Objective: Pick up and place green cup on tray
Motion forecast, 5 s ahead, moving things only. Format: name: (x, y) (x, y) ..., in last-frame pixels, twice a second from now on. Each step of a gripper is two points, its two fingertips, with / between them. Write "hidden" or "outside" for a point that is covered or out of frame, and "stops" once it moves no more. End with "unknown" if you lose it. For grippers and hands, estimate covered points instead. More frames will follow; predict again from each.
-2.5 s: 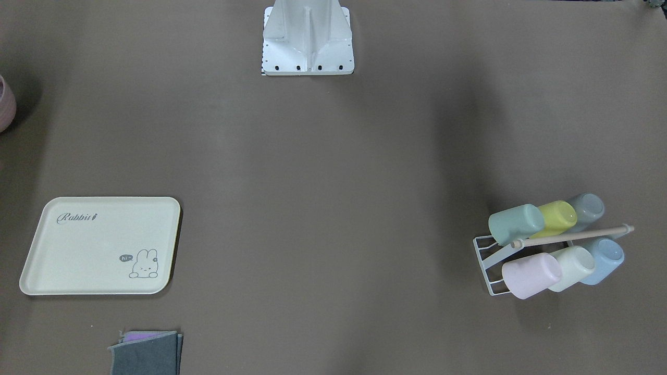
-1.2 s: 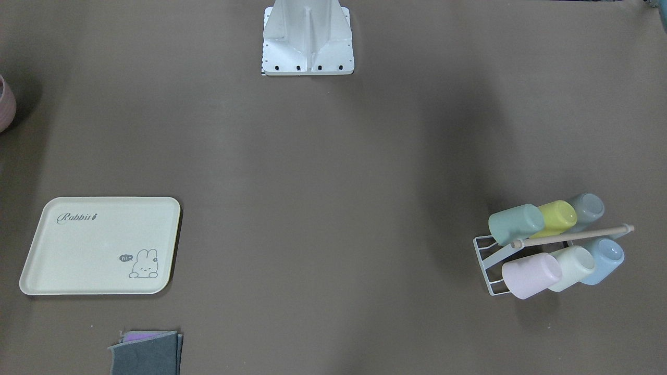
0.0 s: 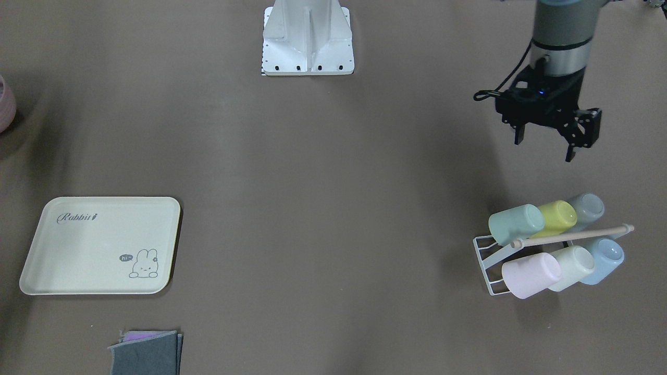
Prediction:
robot's left gripper: (568, 158)/(522, 143) (512, 161)/(491, 146) (476, 174)/(487, 156) (476, 183)/(493, 168) (484, 194)/(499, 181) (482, 203)/(497, 190) (480, 209)/(495, 196) (476, 213)/(492, 201) (482, 222)/(499, 210) (493, 228)/(508, 216) (497, 232)/(512, 218)
robot's right gripper: outside (7, 224)/outside (34, 227)/outside (49, 228)/(12, 230) (54, 230)/(22, 232) (52, 230)/(28, 232) (51, 230)/(30, 231) (49, 229)/(30, 231) (46, 229)/(33, 230) (42, 231)/(39, 231) (40, 230)/(38, 230)

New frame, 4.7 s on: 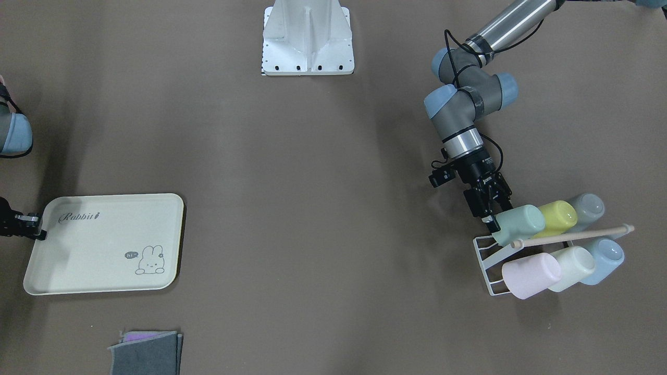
white tray with rabbit print: (105, 244) (99, 247) (97, 247) (141, 245) (212, 236) (259, 218) (306, 200) (316, 203) stops
robot's left gripper: (496, 230)/(511, 217) (495, 233)/(511, 220) (493, 240)/(511, 226) (495, 243)/(513, 229) (497, 243)/(515, 230) stops
robot's right gripper: (43, 231)/(40, 231) (34, 230)/(32, 231) (18, 230)/(16, 230) (54, 237)/(52, 237) (163, 217)/(161, 217) (232, 189)/(230, 190) (247, 189)/(245, 189) (252, 193)/(251, 194) (252, 193)/(250, 194) (257, 190)/(246, 192) (259, 181)/(228, 187)

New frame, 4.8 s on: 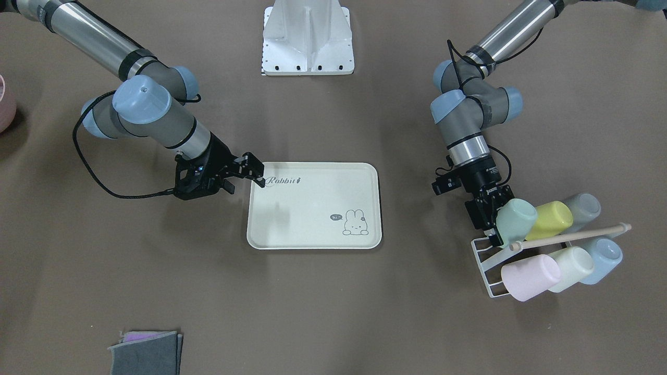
green cup: (515, 222) (521, 220) (526, 218) (531, 216) (537, 210) (530, 195) (523, 180) (504, 172) (463, 174) (423, 175) (386, 173)
robot's left gripper: (499, 244)/(516, 234) (505, 243)/(522, 233) (510, 240)/(528, 232) (511, 239)/(530, 230) (520, 229)/(540, 221) (530, 215)/(548, 209) (517, 195)/(533, 195) (485, 185)/(492, 190) (447, 184)/(441, 185) (405, 185)/(394, 180) (367, 182)/(353, 173)
robot's right gripper: (262, 183)/(235, 189) (245, 182)/(212, 189) (208, 177)/(174, 183) (136, 173)/(96, 185) (3, 176)/outside outside outside outside outside outside outside

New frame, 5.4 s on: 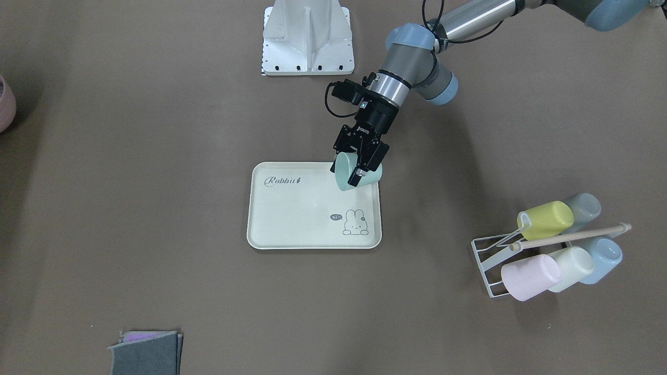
green cup: (357, 171) (344, 176) (331, 181) (318, 186) (318, 188) (319, 189) (319, 192) (318, 196) (319, 199) stops
robot's left gripper: (350, 183)/(335, 172) (333, 186)/(316, 173) (316, 190)/(298, 176) (322, 200)/(299, 188) (326, 203)/(300, 191) (328, 203)/(301, 191) (329, 203)/(301, 190) (330, 203)/(300, 190) (329, 203)/(300, 190) (328, 200)/(296, 185) (326, 190)/(290, 173)

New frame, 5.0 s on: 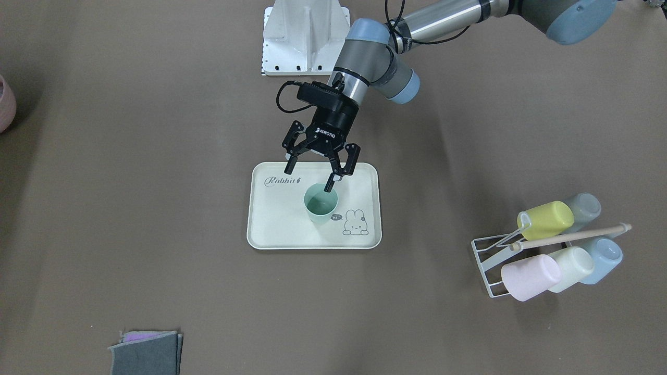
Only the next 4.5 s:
robot's left gripper: (325, 190)/(289, 174) (374, 192)/(332, 173) (501, 199)/(446, 180) outside/(607, 192) outside outside outside outside outside outside

